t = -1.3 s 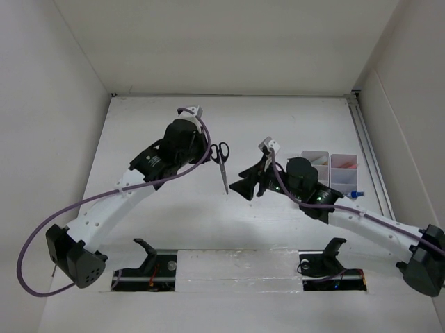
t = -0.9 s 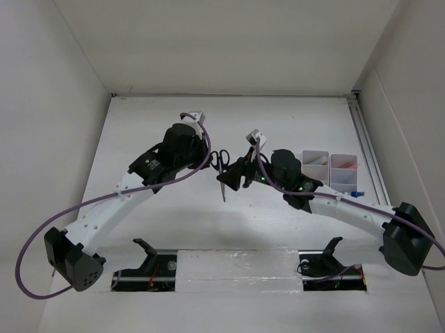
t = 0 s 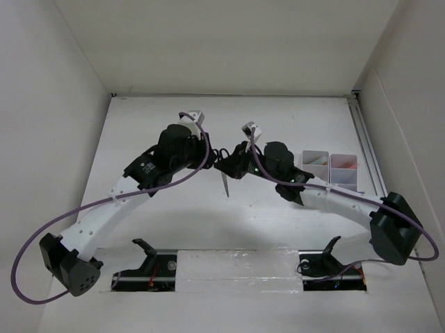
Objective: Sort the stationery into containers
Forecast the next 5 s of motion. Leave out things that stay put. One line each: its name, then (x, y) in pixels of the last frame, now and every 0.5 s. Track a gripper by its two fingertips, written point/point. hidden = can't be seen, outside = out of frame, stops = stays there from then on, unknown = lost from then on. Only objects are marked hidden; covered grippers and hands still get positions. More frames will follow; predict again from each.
black-handled scissors: (223, 169) (262, 168) (301, 168) (332, 167) hidden hidden hidden hidden hidden hidden hidden
robot's left gripper: (207, 155)/(216, 156) (172, 157)/(199, 153) (171, 166)/(198, 164) (174, 166)/(200, 165) (175, 166)/(201, 165) (176, 166)/(202, 166) (176, 166)/(203, 165) (177, 166)/(203, 166) (177, 166)/(204, 166) (178, 166)/(204, 166) (174, 165)/(201, 164)
robot's right gripper: (214, 164)/(216, 163) (289, 143)/(291, 143) (341, 169)/(343, 171) (346, 168)/(348, 170) (341, 167)/(343, 169) (339, 169)/(341, 171) (336, 173)/(338, 175) (332, 175)/(334, 176) (329, 173)/(334, 179) (322, 166)/(334, 182) (308, 154)/(327, 172)

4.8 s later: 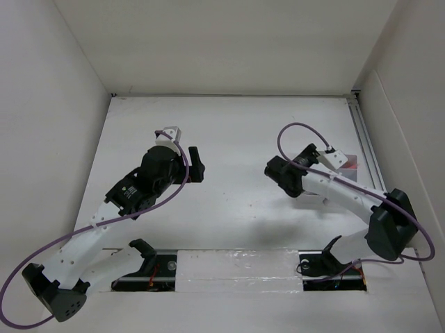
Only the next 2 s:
robot's left gripper: (177, 166)/(203, 166) (146, 166)/(173, 157) (109, 178)/(132, 164) (115, 182)/(137, 169) (121, 181)/(144, 169)
robot's right gripper: (314, 158)/(332, 177) (266, 163)/(295, 168) (294, 185)/(316, 184) (267, 199)/(289, 187) (257, 207)/(275, 190)

